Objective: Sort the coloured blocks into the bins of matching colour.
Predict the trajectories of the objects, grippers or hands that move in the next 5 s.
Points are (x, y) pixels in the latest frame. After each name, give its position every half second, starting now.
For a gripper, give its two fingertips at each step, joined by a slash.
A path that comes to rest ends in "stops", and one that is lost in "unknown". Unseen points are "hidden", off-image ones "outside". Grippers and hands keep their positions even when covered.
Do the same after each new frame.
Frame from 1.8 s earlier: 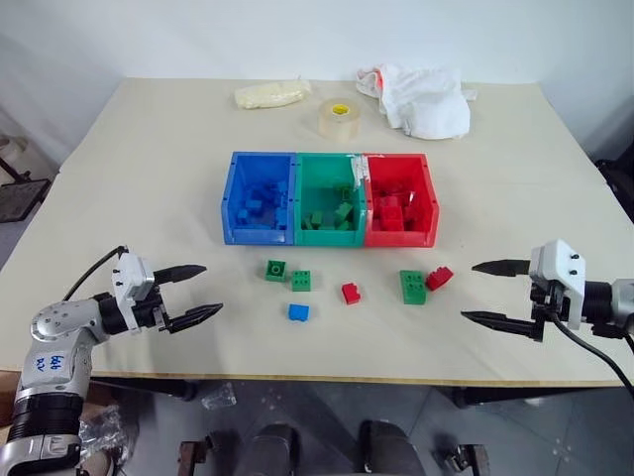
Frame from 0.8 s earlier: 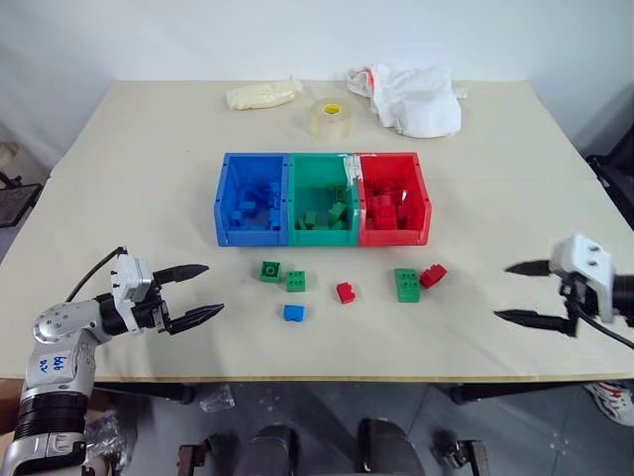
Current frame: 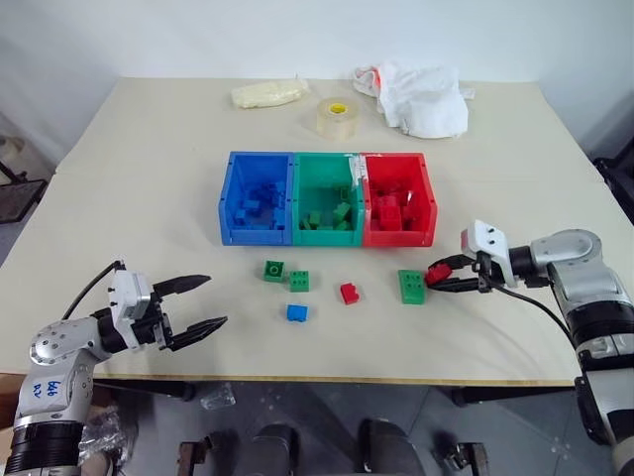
red block: (438, 274) (415, 237) (392, 201) (380, 186) (380, 185) (380, 185) hidden (375, 185) (379, 186) (385, 187) (386, 187)
long green block: (412, 287) (410, 286) (408, 286) (405, 284) (406, 285) (405, 283) (360, 221) (322, 188) (320, 193) (326, 193) (327, 193)
left gripper: (211, 278)/(228, 318) (216, 269)/(232, 309) (221, 260)/(237, 300) (224, 259)/(239, 298) (227, 266)/(241, 307) (224, 270)/(240, 311) (224, 263)/(242, 303) (228, 258)/(246, 299) (223, 262)/(240, 301) (221, 263)/(236, 304) (223, 265)/(238, 310)
right gripper: (429, 266)/(427, 286) (428, 239)/(422, 268) (426, 212)/(417, 251) (445, 243)/(436, 286) (418, 270)/(415, 310) (391, 266)/(390, 301) (349, 203)/(338, 237) (337, 161)/(317, 199) (400, 234)/(390, 275) (384, 274)/(381, 316) (343, 276)/(341, 306)

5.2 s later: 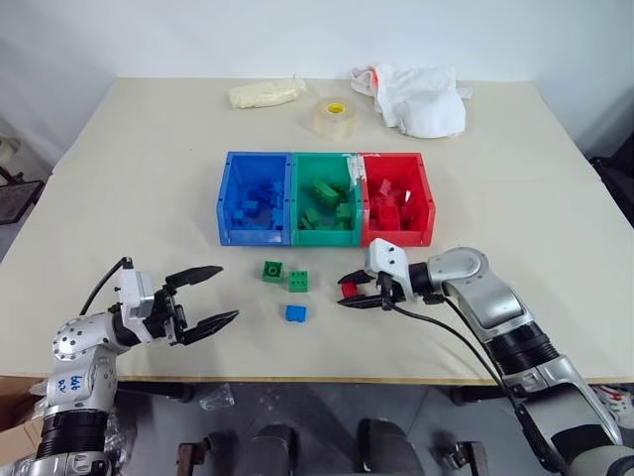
small red block: (349, 290) (366, 230) (379, 209) (385, 200) (388, 200) (393, 201) stops
blue block: (295, 313) (294, 313) (293, 313) (293, 313) (295, 313) (298, 312) (298, 312) (303, 315) (279, 198) (270, 205) (266, 205)
left gripper: (223, 268)/(239, 312) (225, 259)/(241, 303) (229, 258)/(244, 300) (227, 264)/(241, 309) (217, 283)/(233, 329) (234, 300)/(249, 352) (300, 297)/(318, 339) (311, 307)/(317, 322) (280, 189)/(294, 203) (256, 199)/(282, 230) (230, 261)/(248, 306)
right gripper: (338, 282)/(337, 302) (368, 232)/(364, 259) (407, 244)/(404, 282) (440, 259)/(440, 303) (431, 263)/(434, 308) (384, 277)/(391, 323) (395, 273)/(400, 318) (418, 265)/(417, 309) (428, 260)/(424, 302) (430, 255)/(426, 298) (436, 254)/(431, 297)

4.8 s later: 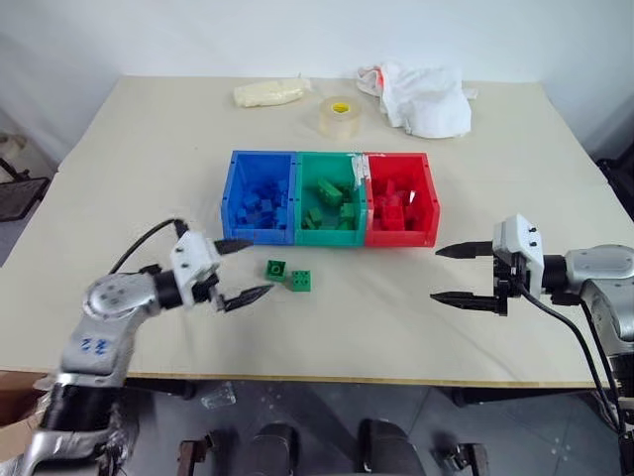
square green block: (300, 281) (300, 281) (302, 281) (305, 279) (309, 273) (328, 216) (324, 197) (320, 197) (318, 197) (318, 197) (325, 197)
square green block: (275, 271) (275, 271) hidden hidden hidden (278, 268) (278, 268) (276, 268) (274, 269) (274, 269) (290, 276)
left gripper: (253, 242)/(273, 286) (196, 290)/(209, 337) (260, 273)/(274, 317) (307, 258)/(318, 297) (316, 259)/(323, 285) (332, 204)/(343, 225) (329, 162)/(357, 199) (255, 228)/(271, 270) (208, 262)/(222, 304) (241, 261)/(257, 299) (293, 264)/(299, 285)
right gripper: (435, 253)/(430, 296) (437, 257)/(434, 298) (430, 257)/(428, 303) (425, 260)/(423, 308) (431, 253)/(425, 301) (443, 232)/(430, 278) (452, 218)/(433, 261) (441, 228)/(431, 271) (437, 233)/(432, 278) (436, 241)/(432, 286) (441, 243)/(434, 289)

